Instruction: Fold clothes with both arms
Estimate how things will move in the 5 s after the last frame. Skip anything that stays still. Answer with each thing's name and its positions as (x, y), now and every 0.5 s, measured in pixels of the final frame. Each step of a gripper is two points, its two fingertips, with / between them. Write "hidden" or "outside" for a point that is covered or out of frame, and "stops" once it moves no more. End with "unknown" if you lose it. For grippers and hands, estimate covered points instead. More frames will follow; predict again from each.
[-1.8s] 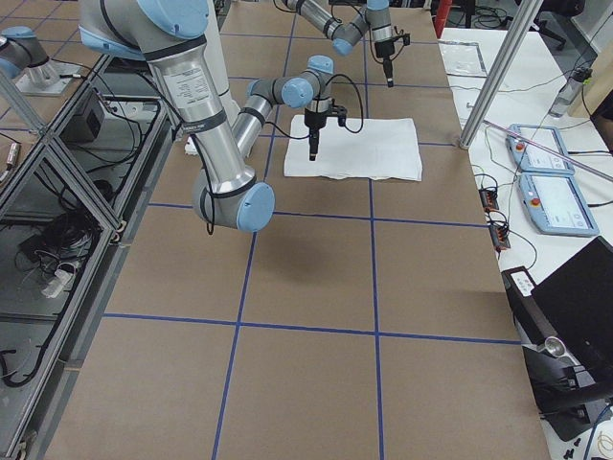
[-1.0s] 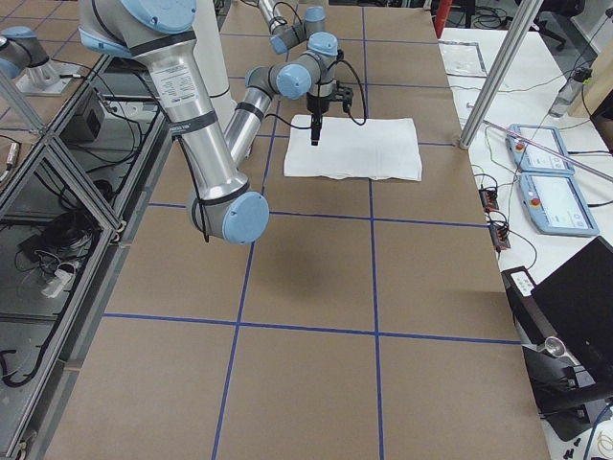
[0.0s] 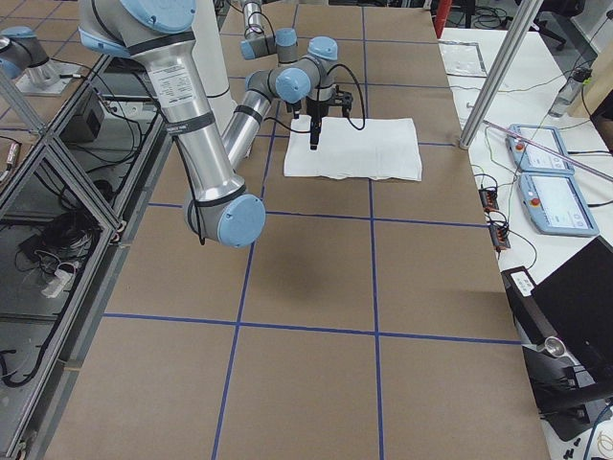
robot's left gripper: (290, 114)/(297, 120) (293, 116)/(300, 122) (295, 117)/(300, 122) (296, 118)/(300, 122) (298, 119)/(301, 122) (298, 120)/(301, 122) (300, 121)/(300, 121) (301, 120)/(301, 120) stops
robot's right gripper: (315, 132)/(314, 149) (315, 132)/(314, 149) (315, 132)/(314, 149) (315, 132)/(313, 149) (315, 134)/(313, 152) (314, 134)/(312, 151) (314, 132)/(308, 149) (308, 137)/(297, 152) (296, 149)/(282, 163) (289, 153)/(275, 165) (292, 153)/(277, 165)

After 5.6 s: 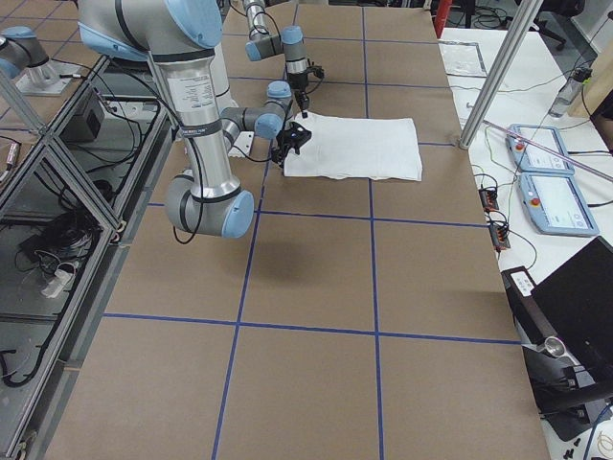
white cloth: (352, 148) (352, 148) (352, 148) (352, 148) (352, 148) (352, 148) (353, 148) (353, 148) (345, 146) (316, 140) (308, 138)
robot's left gripper: (305, 119)/(305, 119) (305, 119)/(306, 119) (306, 118)/(306, 119) (306, 118)/(306, 118) (306, 118)/(306, 118) (306, 118)/(306, 118) (306, 118)/(306, 118) (306, 118)/(306, 118) (301, 109)/(301, 109) (271, 96)/(271, 96) (255, 83)/(255, 83)
robot's right gripper: (297, 155)/(283, 168) (297, 156)/(283, 168) (297, 158)/(283, 169) (297, 159)/(283, 170) (295, 160)/(283, 169) (293, 161)/(284, 169) (290, 161)/(289, 163) (293, 156)/(292, 157) (291, 148)/(290, 149) (265, 126)/(264, 127) (258, 119)/(256, 121)

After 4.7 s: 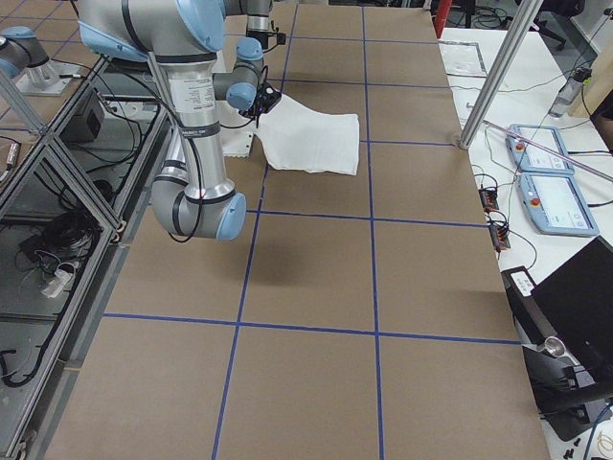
white cloth: (306, 138) (310, 139) (314, 139) (318, 140) (321, 139) (324, 139) (327, 138) stops
robot's left gripper: (260, 88)/(260, 89) (261, 85)/(261, 85) (299, 87)/(299, 87) (326, 96)/(326, 96) (329, 99)/(329, 99) (336, 101)/(337, 101) (339, 101)/(339, 101) (344, 97)/(348, 98) (347, 91)/(355, 94) (354, 83)/(360, 87) (355, 82)/(360, 87)
robot's right gripper: (256, 120)/(255, 121) (267, 123)/(266, 125) (294, 132)/(292, 134) (317, 135)/(315, 137) (332, 134)/(331, 135) (337, 135)/(336, 136) (340, 135)/(338, 136) (347, 132)/(341, 138) (352, 128)/(338, 142) (352, 138)/(340, 151) (355, 147)/(345, 159)

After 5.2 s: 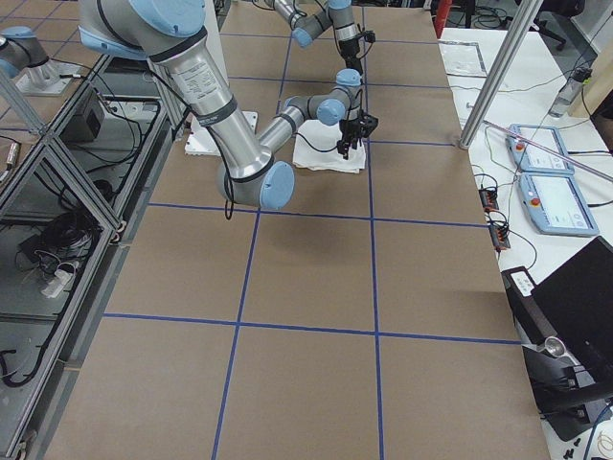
robot's left gripper: (355, 83)/(360, 87) (355, 83)/(360, 86) (355, 83)/(360, 87) (355, 83)/(360, 87) (354, 83)/(360, 87) (354, 83)/(360, 87) (355, 84)/(360, 88) (355, 84)/(360, 88) (355, 84)/(360, 88) (355, 83)/(361, 87) (365, 73)/(369, 77)
robot's right gripper: (355, 148)/(345, 159) (354, 151)/(347, 159) (351, 154)/(346, 160) (347, 156)/(346, 157) (348, 156)/(346, 158) (353, 156)/(350, 160) (355, 156)/(353, 159) (354, 161)/(354, 161) (355, 167)/(354, 167) (363, 166)/(359, 168) (397, 162)/(386, 175)

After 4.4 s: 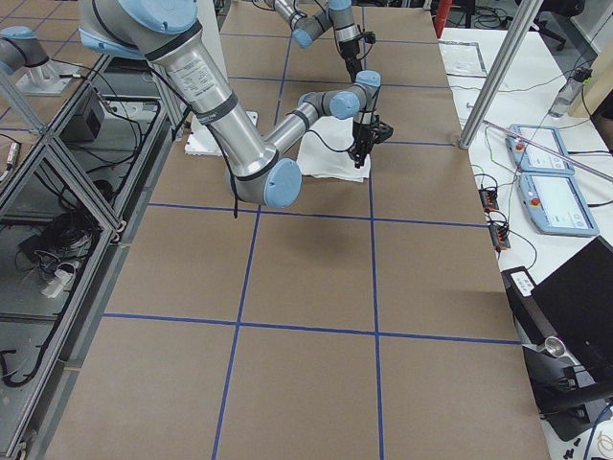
robot's left gripper: (355, 84)/(360, 88) (362, 76)/(367, 80) (376, 52)/(376, 58) (381, 18)/(376, 29) outside/(364, 8) outside/(362, 3) outside outside stops
robot's right gripper: (359, 167)/(357, 168) (390, 160)/(379, 171) (418, 199)/(414, 219) (398, 270)/(405, 301) (367, 298)/(376, 334) (358, 305)/(366, 341) (355, 309)/(361, 346) (354, 307)/(358, 344) (350, 307)/(352, 342) (358, 299)/(359, 333) (359, 297)/(359, 331)

